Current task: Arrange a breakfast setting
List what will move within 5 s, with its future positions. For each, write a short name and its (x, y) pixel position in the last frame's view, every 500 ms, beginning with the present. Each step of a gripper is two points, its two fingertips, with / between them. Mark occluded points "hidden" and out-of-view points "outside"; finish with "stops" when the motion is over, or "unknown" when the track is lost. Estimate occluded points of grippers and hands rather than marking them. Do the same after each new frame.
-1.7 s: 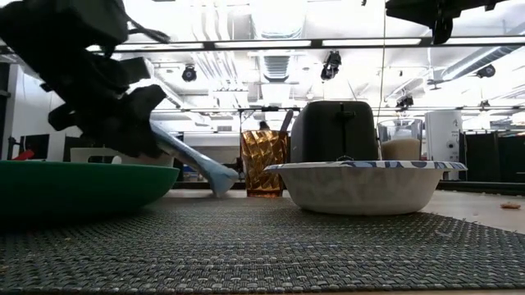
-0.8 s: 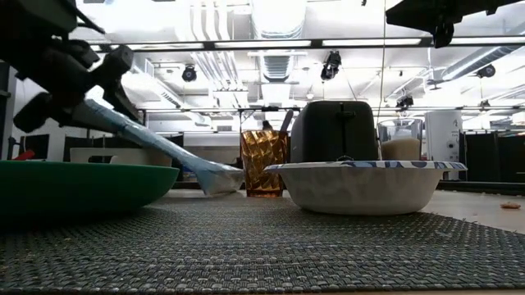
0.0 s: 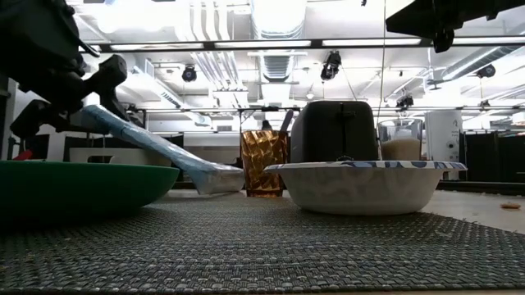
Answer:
blue cinnamon squares cereal bag: (162, 153) (183, 140) (200, 117) (219, 118) (231, 118) (238, 119) stops
spoon with purple handle: (274, 150) (274, 150) (274, 150) (274, 150) (274, 150) (282, 149) stops
amber drinking glass: (264, 163) (264, 163) (264, 163) (264, 163) (264, 163) (272, 163) stops
robot's left gripper: (110, 132)/(127, 120) (129, 115)/(130, 114) (173, 66)/(173, 66) (173, 91)/(178, 91) (157, 96)/(172, 98) (145, 79)/(159, 79) (166, 56)/(177, 54) (177, 49)/(188, 47) (150, 25)/(162, 32) (140, 37)/(152, 46) (142, 30)/(155, 35)
robot's right gripper: (377, 24)/(377, 28) (377, 24)/(377, 28) (377, 24)/(377, 28) (377, 24)/(377, 27) (377, 23)/(377, 27) (376, 22)/(377, 27) (366, 13)/(368, 17) (346, 16)/(349, 19) (330, 49)/(334, 50) (307, 81)/(317, 83) (312, 97)/(321, 98)

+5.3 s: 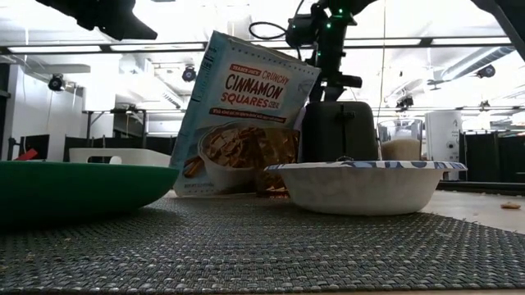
bagel: hidden hidden hidden (311, 65) hidden hidden hidden (117, 121) hidden hidden hidden
robot's left gripper: (142, 30)/(155, 35) (142, 29)/(155, 34) (141, 29)/(155, 34) (142, 30)/(155, 35) (141, 2)/(154, 2) outside outside outside outside outside (155, 76)/(166, 74)
robot's right gripper: (314, 106)/(322, 107) (311, 106)/(315, 107) (318, 95)/(318, 95) (314, 41)/(314, 41) outside outside outside (117, 72)/(119, 68) (177, 61)/(180, 52) (338, 10)/(338, 8) outside

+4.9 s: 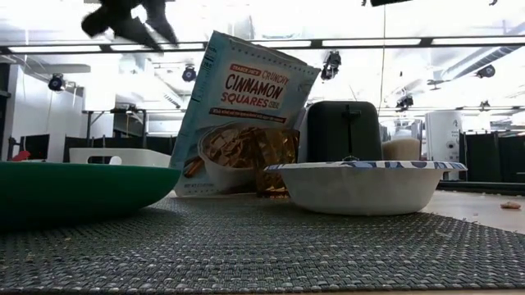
reddish-brown sausage: hidden hidden hidden hidden hidden hidden hidden hidden hidden (32, 108) (26, 145)
robot's left gripper: (164, 55)/(176, 49) (137, 115)/(141, 116) (135, 136)/(151, 136) (135, 154)/(156, 156) (131, 164)/(151, 167) (133, 173)/(151, 176) (136, 166)/(147, 168) (145, 110)/(154, 110) (129, 49)/(131, 40) (9, 119)/outside (15, 144)/outside

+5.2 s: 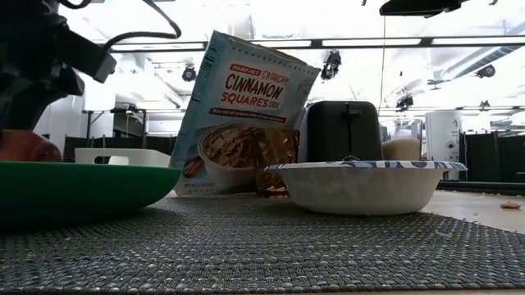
blue cinnamon squares cereal bag: (240, 120) (240, 120) (240, 120) (240, 120) (240, 120) (239, 121) (232, 127) stops
spoon with purple handle: (286, 149) (286, 149) (286, 149) (286, 149) (286, 149) (286, 149) (286, 149) (285, 147) (283, 144) (281, 137) (274, 107)
robot's left gripper: (13, 150)/outside (20, 158)/outside (73, 118)/(50, 126) (158, 50)/(160, 55) (140, 40)/(153, 48) (135, 49)/(149, 58) stops
robot's right gripper: outside outside/(376, 0) outside/(376, 1) outside (318, 58)/(316, 58) (303, 96)/(297, 90) (305, 116)/(297, 110) (303, 108)/(297, 104) (297, 107)/(295, 105) (293, 96)/(292, 95) (293, 59)/(293, 59)

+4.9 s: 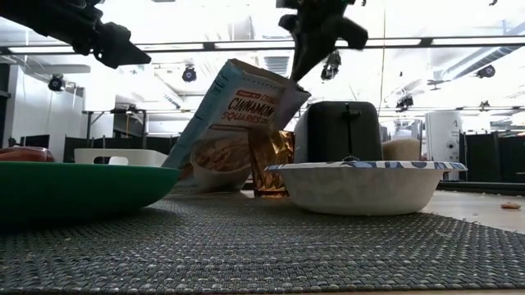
blue cinnamon squares cereal bag: (231, 131) (227, 125) (212, 120) (221, 125) (227, 131) stops
spoon with purple handle: (277, 115) (263, 77) (251, 77) (249, 86) (272, 88) (266, 90) (257, 132) (251, 158) (236, 183) (226, 198) (225, 198)
robot's left gripper: (133, 50)/(148, 58) (133, 50)/(149, 58) (133, 50)/(149, 58) (133, 50)/(149, 58) (133, 50)/(149, 58) (133, 50)/(149, 57) (137, 42)/(153, 47) (140, 40)/(156, 43) stops
robot's right gripper: (293, 69)/(293, 69) (286, 32)/(286, 32) (273, 37)/(273, 37) (272, 41)/(272, 41) (293, 35)/(293, 35) (288, 22)/(288, 23) (275, 71)/(275, 71) (270, 97)/(270, 97) (262, 96)/(264, 94) (256, 92)/(258, 91) (259, 62)/(260, 61)

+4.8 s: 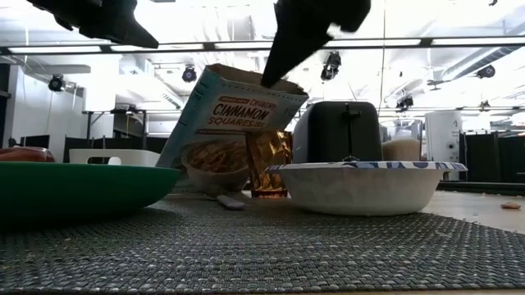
blue cinnamon squares cereal bag: (227, 131) (227, 131) (227, 131) (225, 136) (222, 141) stops
robot's right gripper: (259, 69)/(260, 68) (262, 76)/(266, 76) (198, 86)/(209, 94) (205, 147)/(217, 148) (207, 168)/(219, 167) (211, 172)/(222, 170) (221, 187)/(232, 184) (224, 180)/(224, 180) (216, 169)/(216, 169) (216, 176)/(227, 175) (213, 189)/(227, 187)

